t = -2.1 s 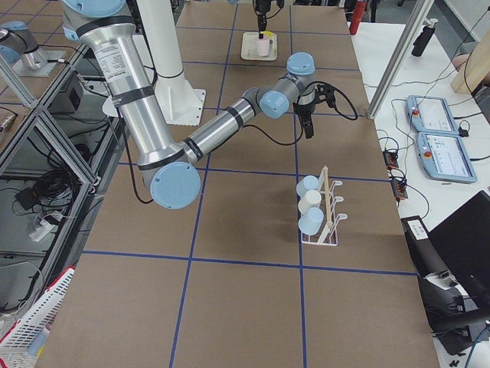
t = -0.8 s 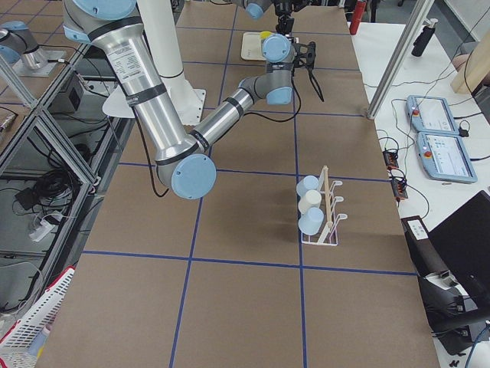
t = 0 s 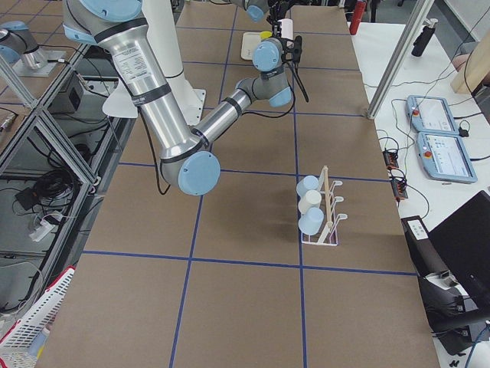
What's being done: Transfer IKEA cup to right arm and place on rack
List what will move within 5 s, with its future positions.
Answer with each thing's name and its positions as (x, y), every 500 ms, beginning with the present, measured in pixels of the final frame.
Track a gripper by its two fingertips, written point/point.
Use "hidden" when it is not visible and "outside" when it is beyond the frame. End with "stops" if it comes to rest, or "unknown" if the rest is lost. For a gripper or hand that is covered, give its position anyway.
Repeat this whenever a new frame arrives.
pink cup: (286, 29) (284, 23) (282, 16) (281, 12) (279, 13) (277, 15) (276, 16) (276, 16) (276, 16) (277, 17) (281, 22)
robot's left gripper: (278, 31)/(278, 31) (274, 22)/(274, 22) (272, 14)/(273, 13) (272, 12)/(273, 12) (272, 13)/(272, 12) (269, 15)/(269, 15) (267, 17)/(267, 17) (266, 17)/(267, 17) (266, 18)/(267, 17) (259, 21)/(274, 12) (265, 18)/(283, 4)
robot's right gripper: (279, 31)/(278, 54) (282, 24)/(278, 46) (278, 20)/(275, 42) (279, 14)/(275, 35) (278, 11)/(275, 32) (278, 11)/(274, 32) (278, 10)/(274, 31) (277, 10)/(274, 30) (277, 15)/(275, 30) stops

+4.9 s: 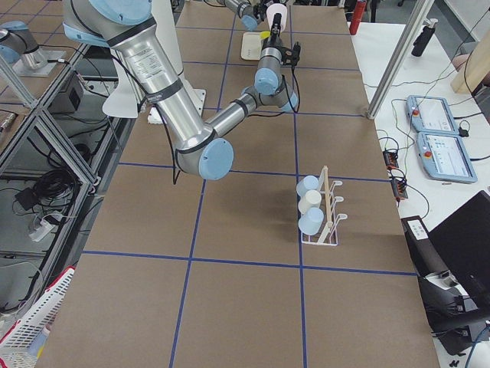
pink cup: (277, 17) (291, 35) (305, 54) (320, 73) (330, 96) (336, 119) (342, 142) (346, 157) (346, 168) (343, 172) (342, 175)
robot's left gripper: (262, 18)/(281, 5) (271, 24)/(286, 9) (286, 23)/(297, 12) (291, 19)/(300, 11) (295, 15)/(302, 10) (297, 13)/(303, 11) (297, 8)/(303, 8) (294, 5)/(299, 6) stops
robot's right gripper: (278, 15)/(276, 30) (288, 29)/(287, 44) (301, 49)/(302, 64) (322, 64)/(324, 81) (333, 80)/(335, 96) (335, 100)/(338, 114) (342, 132)/(347, 145) (348, 150)/(353, 164) (347, 156)/(352, 170) (345, 161)/(350, 175) (344, 164)/(349, 178)

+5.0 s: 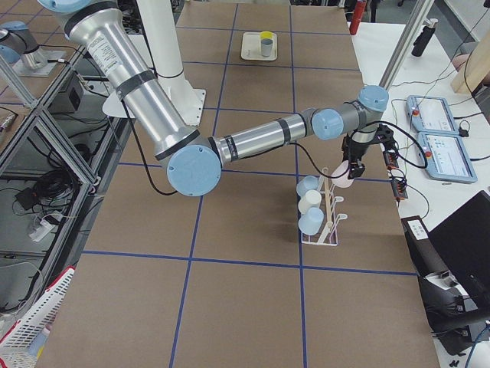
pink cup: (342, 175) (340, 181) (338, 186) (337, 191) stops
robot's left gripper: (292, 4)/(297, 5) (292, 4)/(297, 5) (291, 4)/(297, 4) (291, 4)/(296, 5) (286, 10)/(289, 15) (273, 10)/(273, 18) (269, 15)/(269, 22) (267, 22)/(267, 28) (266, 29)/(265, 35) (264, 34)/(264, 36) (265, 34)/(265, 34)
robot's right gripper: (344, 164)/(349, 178) (342, 167)/(347, 181) (338, 172)/(343, 185) (337, 167)/(344, 186) (339, 156)/(347, 176) (326, 145)/(334, 164) (320, 143)/(327, 163) (318, 143)/(325, 162) (316, 143)/(324, 162) (315, 142)/(322, 162) (305, 143)/(311, 163)

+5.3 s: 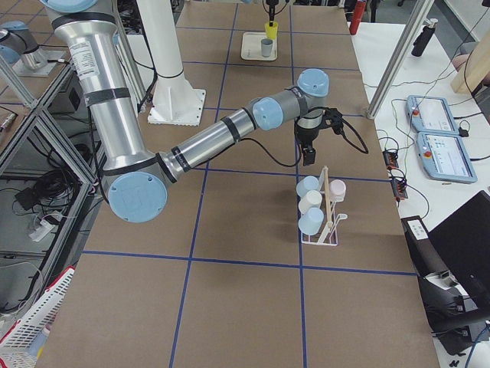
yellow cup: (271, 31) (283, 21) (289, 17) (284, 24) (280, 31) (276, 28) (271, 24) (267, 19) (267, 14) stops
robot's left gripper: (270, 25)/(270, 25) (280, 11)/(280, 11) (288, 12)/(288, 12) (284, 23)/(284, 23) (276, 32)/(276, 31) (269, 30)/(270, 29) (266, 25)/(267, 25) (257, 24)/(257, 23) (256, 17)/(256, 17) (258, 12)/(258, 12) (257, 11)/(258, 11)
robot's right gripper: (299, 144)/(305, 164) (292, 135)/(296, 155) (289, 116)/(290, 135) (291, 92)/(290, 113) (283, 72)/(282, 95) (274, 51)/(272, 74) (264, 27)/(262, 51) (259, 12)/(258, 36) (259, 9)/(258, 32) stops

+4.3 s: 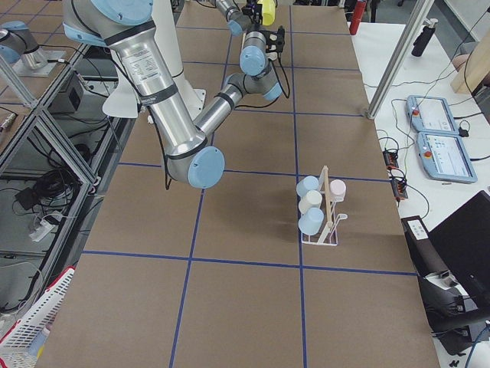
yellow cup: (267, 11) (266, 12) (266, 12) (265, 12) (264, 13) (264, 13) (264, 13) (265, 13) (265, 13) (269, 17) (275, 24)
robot's left gripper: (257, 13)/(258, 13) (258, 12)/(258, 11) (257, 12)/(258, 12) (256, 14)/(257, 14) (254, 15)/(255, 14) (254, 15)/(254, 15) (256, 15)/(256, 15) (256, 14)/(256, 14) (256, 15)/(257, 14) (252, 17)/(262, 13) (252, 18)/(271, 7)

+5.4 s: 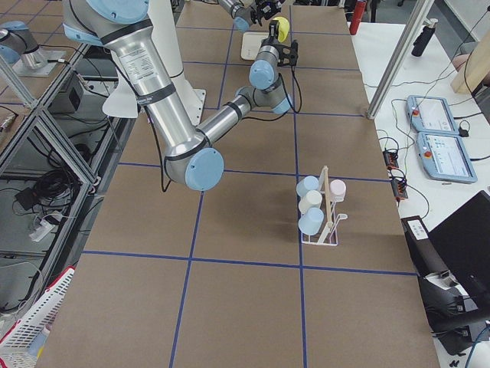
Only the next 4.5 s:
yellow cup: (279, 29) (304, 57) (331, 76) (349, 102) (355, 132) (357, 160) (357, 183) (352, 188) (349, 189) (348, 190)
robot's left gripper: (261, 24)/(278, 10) (273, 32)/(285, 19) (287, 30)/(297, 21) (288, 32)/(296, 26) (287, 32)/(295, 26) (290, 27)/(297, 24) stops
robot's right gripper: (277, 25)/(277, 41) (301, 50)/(301, 68) (329, 65)/(329, 83) (349, 89)/(348, 107) (348, 128)/(351, 144) (349, 165)/(352, 181) (357, 170)/(362, 186) (351, 177)/(355, 192) (348, 177)/(352, 193) (346, 180)/(350, 196)

